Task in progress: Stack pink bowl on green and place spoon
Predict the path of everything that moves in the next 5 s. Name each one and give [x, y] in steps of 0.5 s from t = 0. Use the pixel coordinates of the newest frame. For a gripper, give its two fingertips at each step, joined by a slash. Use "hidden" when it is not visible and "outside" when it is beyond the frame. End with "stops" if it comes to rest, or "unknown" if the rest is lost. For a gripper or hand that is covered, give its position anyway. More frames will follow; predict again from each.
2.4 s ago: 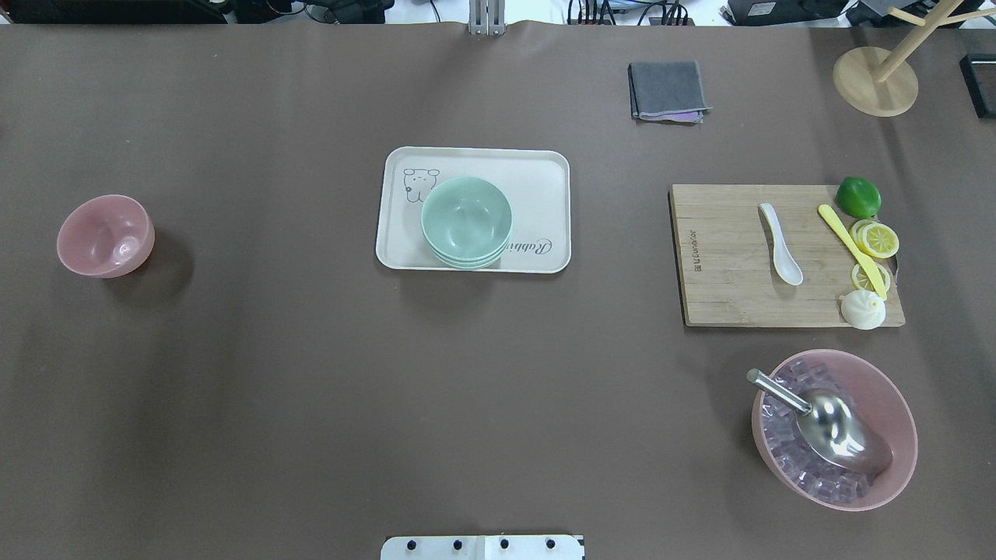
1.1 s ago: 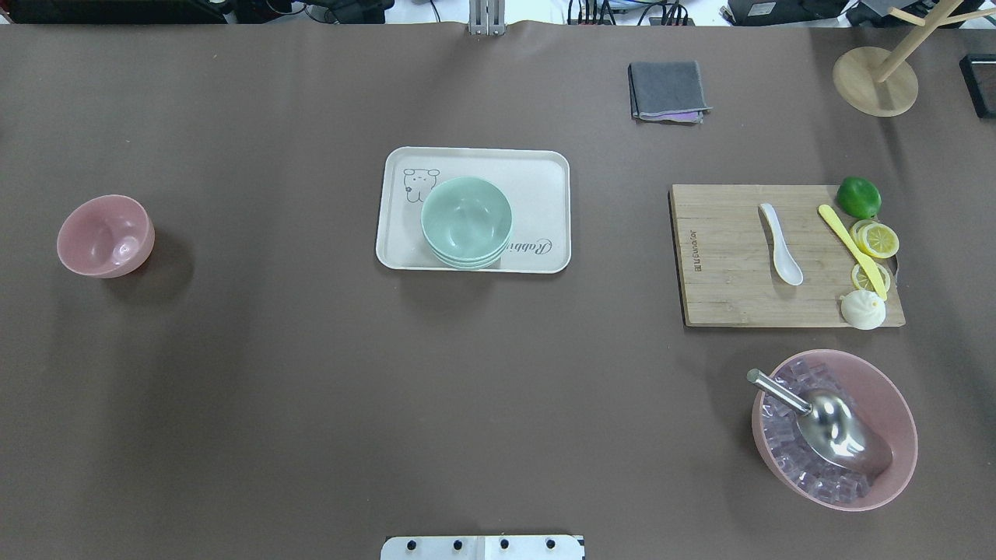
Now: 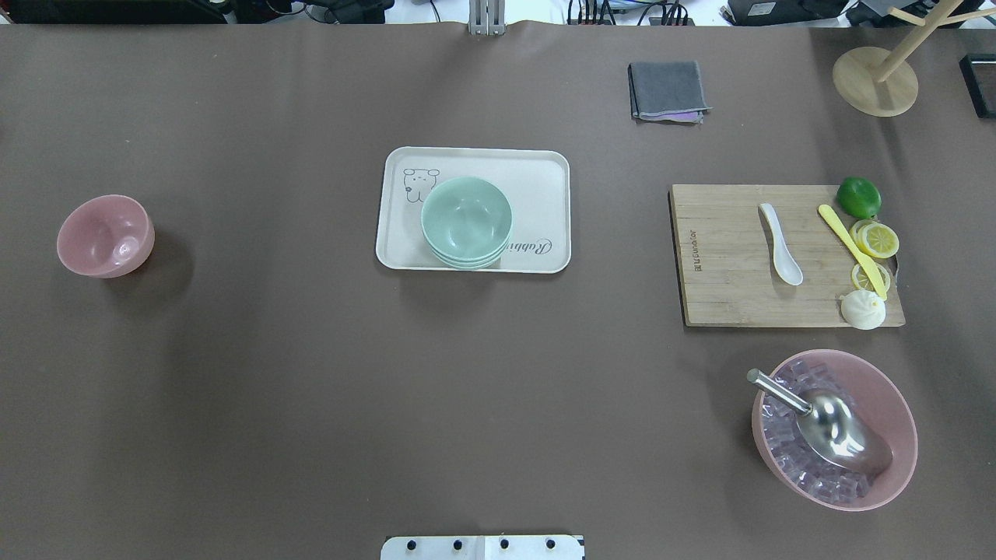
small pink bowl: [106, 236] [106, 236] [106, 236] [106, 236] [106, 237] [121, 226] [183, 179] [334, 164] [463, 172] [480, 185] [463, 198]
robot's left gripper: outside outside outside/[24, 177] [31, 207]/[74, 218] [61, 225]/[73, 229] [76, 220]/[78, 220] [134, 165]/[136, 165] [283, 152]/[285, 152] [421, 175]/[423, 175] [430, 187]/[432, 187] [412, 198]/[414, 198]
robot's right gripper: outside [981, 131]/outside [934, 158]/[989, 149] stops

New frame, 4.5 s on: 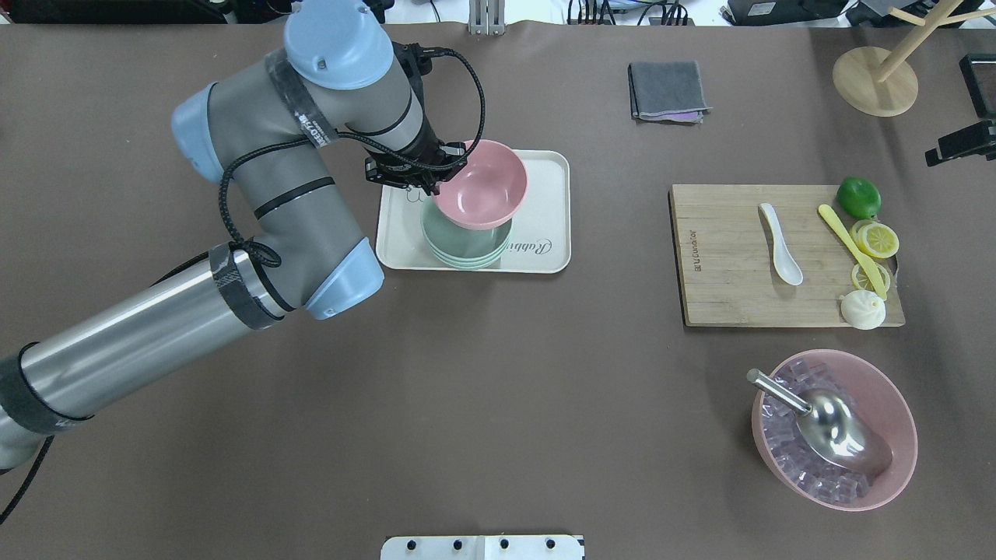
small pink bowl: [481, 185] [463, 198] [465, 207] stops
robot's left gripper: [431, 187]/[433, 187] [412, 198]/[414, 198] [415, 208]/[417, 208] [418, 218]/[420, 218] [418, 219]/[420, 219] [418, 217]/[420, 217] [417, 215]/[419, 215] [413, 211]/[424, 210] [368, 171]/[424, 164] [204, 136]/[262, 142] [73, 125]/[129, 140]
robot's right gripper: [931, 159]/[986, 153] [931, 159]/[986, 153] [932, 161]/[987, 155] [933, 162]/[988, 157] [933, 163]/[988, 157] [933, 163]/[988, 157] [933, 163]/[988, 157] [933, 163]/[988, 157] [928, 157]/[983, 153] [849, 146]/[905, 150] [763, 177]/[811, 181]

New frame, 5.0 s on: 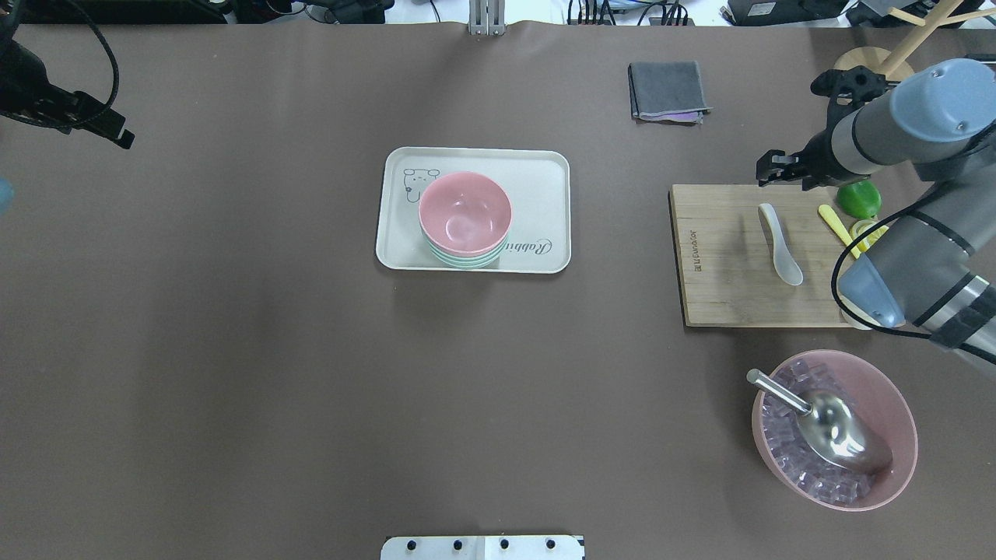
white soup spoon: [781, 249] [781, 249] [781, 249] [781, 248] [767, 226] [716, 166] [640, 132] [548, 142] [486, 177] [479, 199] [484, 207]
robot's left gripper: [70, 125]/[126, 140] [61, 124]/[117, 140] [60, 124]/[117, 139] [61, 124]/[118, 139] [59, 123]/[116, 138] outside/[25, 108] outside outside outside stops
robot's right gripper: [761, 181]/[805, 184] [760, 219]/[795, 220] [766, 236]/[796, 237] [766, 238]/[788, 239] [761, 223]/[772, 223] [711, 150]/[722, 153] [641, 98]/[651, 104] [551, 117]/[560, 125] [490, 161]/[499, 168] [488, 184]/[497, 191] [472, 178]/[508, 198]

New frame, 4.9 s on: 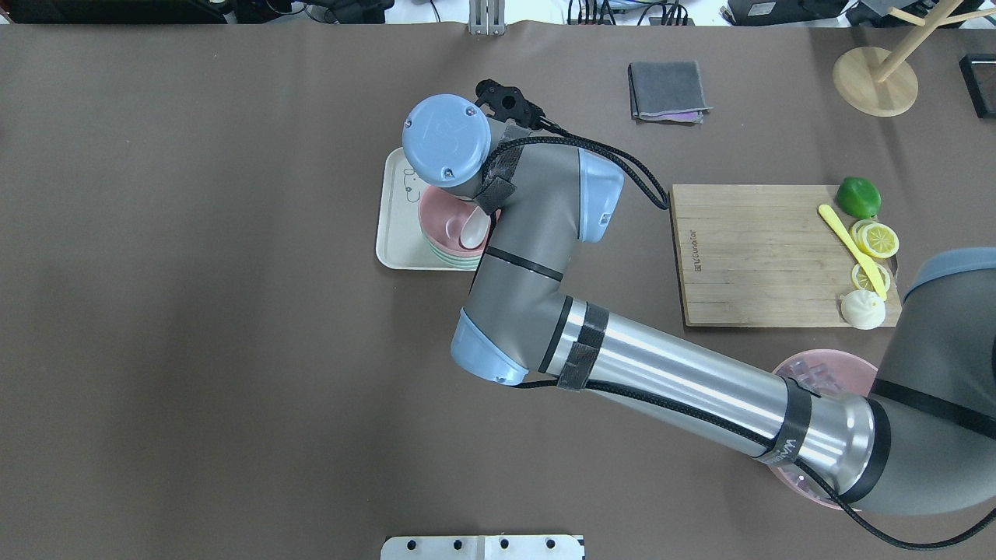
robot's right gripper: [477, 181]/[504, 197] [496, 138]/[552, 159] [654, 79]/[718, 87] [816, 115]/[882, 113] outside outside outside outside outside stops

